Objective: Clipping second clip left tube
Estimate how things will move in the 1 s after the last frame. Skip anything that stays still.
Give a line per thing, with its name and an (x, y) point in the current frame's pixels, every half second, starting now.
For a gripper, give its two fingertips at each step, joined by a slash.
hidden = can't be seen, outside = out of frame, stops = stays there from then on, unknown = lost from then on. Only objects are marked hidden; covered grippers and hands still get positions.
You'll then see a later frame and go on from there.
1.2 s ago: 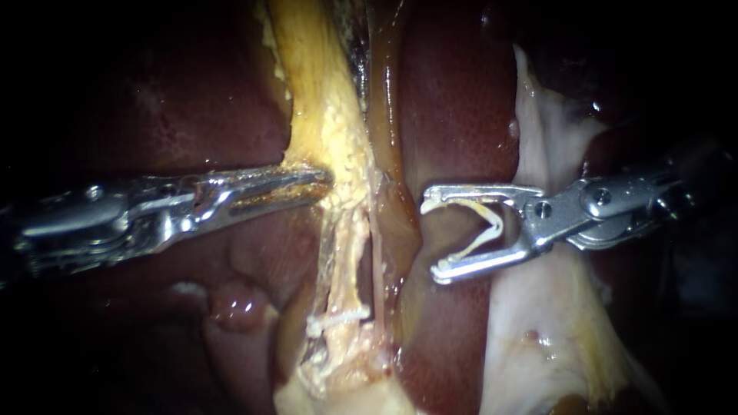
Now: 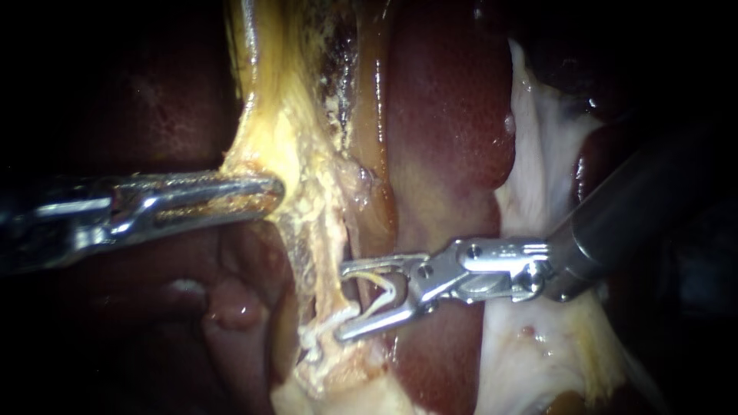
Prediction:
white surgical clip: (368, 299) (341, 325) (325, 326)
right gripper: (332, 270)/(338, 335) (315, 299)/(310, 361) (300, 314)/(291, 350)

